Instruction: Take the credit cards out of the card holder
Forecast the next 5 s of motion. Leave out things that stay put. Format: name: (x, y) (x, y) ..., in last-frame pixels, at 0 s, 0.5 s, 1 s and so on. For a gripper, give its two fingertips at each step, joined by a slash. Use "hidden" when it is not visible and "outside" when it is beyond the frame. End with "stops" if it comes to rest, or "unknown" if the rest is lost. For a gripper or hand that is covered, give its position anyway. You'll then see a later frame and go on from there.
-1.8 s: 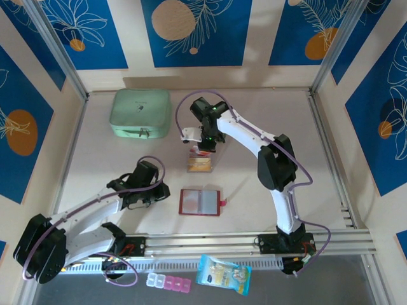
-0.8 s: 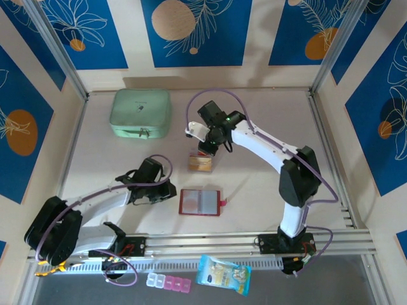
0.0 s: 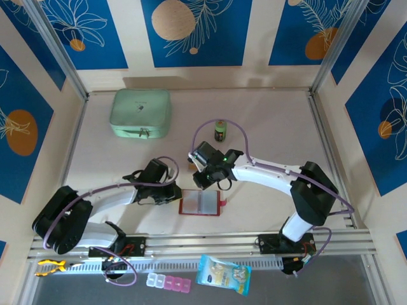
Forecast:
robot's left gripper: (180, 197)/(181, 197) (182, 201)/(184, 200) (181, 203)/(183, 203) (181, 202)/(183, 202) (179, 204)/(180, 203) (179, 204)/(180, 203) (182, 202)/(182, 202) (182, 202)/(183, 202) (182, 202)/(183, 202) (185, 198)/(189, 197) (189, 201)/(193, 199)
robot's right gripper: (199, 181)/(202, 179) (201, 185)/(204, 184) (194, 197)/(199, 196) (192, 199)/(198, 198) (192, 200)/(197, 200) (192, 200)/(198, 200) (192, 200)/(198, 200) (194, 200)/(199, 200) (197, 200)/(202, 201) stops

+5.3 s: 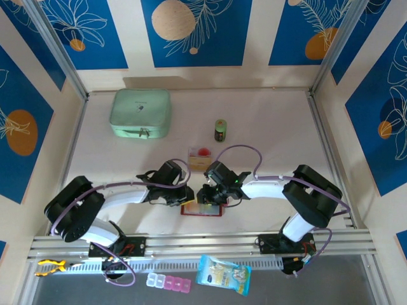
robot's left gripper: (191, 200)/(194, 199) (193, 198)/(196, 197) (201, 195)/(205, 194) (209, 198)/(216, 197) (209, 198)/(217, 196) (196, 194)/(204, 192) (181, 201)/(187, 199) (183, 203)/(185, 203) stops
robot's right gripper: (199, 200)/(203, 201) (203, 196)/(208, 196) (220, 190)/(226, 192) (225, 196)/(232, 198) (228, 202)/(231, 203) (228, 199)/(231, 200) (225, 195)/(229, 196) (220, 187)/(226, 188) (203, 195)/(209, 195) (194, 201)/(198, 201) (193, 201)/(198, 201)

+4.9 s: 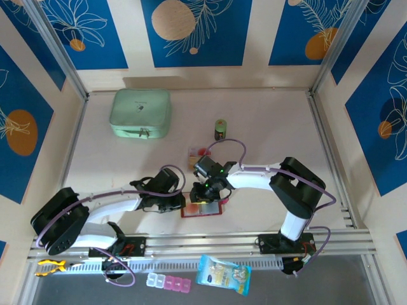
robot's right gripper: (194, 201)/(198, 201) (195, 201)/(200, 201) (196, 201)/(201, 201) (198, 201)/(203, 201) (199, 201)/(204, 200) (199, 201)/(205, 201) (200, 201)/(203, 201) (201, 201)/(202, 201) (200, 201)/(202, 201) (201, 200)/(201, 200) (206, 199)/(207, 199)

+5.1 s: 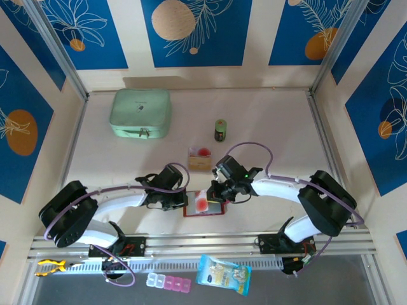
white card with red circle: (201, 201) (209, 200) (207, 200) (207, 201) (206, 199) (205, 190) (203, 173) (202, 156) (201, 147) (201, 150) (201, 152)
robot's left gripper: (186, 204)/(186, 204) (186, 204)/(186, 204) (186, 204)/(186, 204) (186, 204)/(186, 204) (186, 204)/(186, 204) (185, 205)/(186, 204) (183, 202)/(185, 201) (175, 198)/(178, 197) (171, 197)/(174, 196) (169, 199)/(172, 197) (166, 198)/(171, 196)
robot's right gripper: (208, 199)/(208, 199) (214, 196)/(215, 196) (211, 196)/(211, 196) (210, 199)/(211, 199) (211, 196)/(211, 196) (211, 196)/(211, 196) (211, 184)/(211, 184) (208, 154)/(208, 154) (205, 146)/(205, 145) (206, 153)/(206, 152) (209, 151)/(210, 148)

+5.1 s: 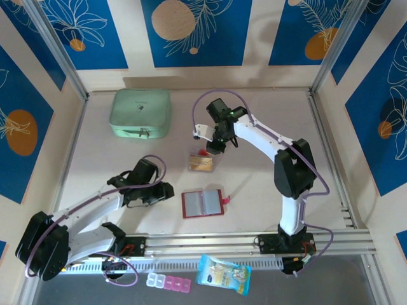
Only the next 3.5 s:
robot's left gripper: (163, 197)/(172, 194) (151, 190)/(171, 184) (131, 174)/(154, 171) (111, 161)/(134, 161) (109, 158)/(132, 156) (115, 148)/(137, 147) (119, 146)/(141, 147) (119, 146)/(141, 146)
robot's right gripper: (211, 151)/(212, 147) (217, 164)/(231, 148) (239, 159)/(258, 152) (256, 147)/(277, 146) (260, 142)/(281, 142) (259, 140)/(280, 140) stops

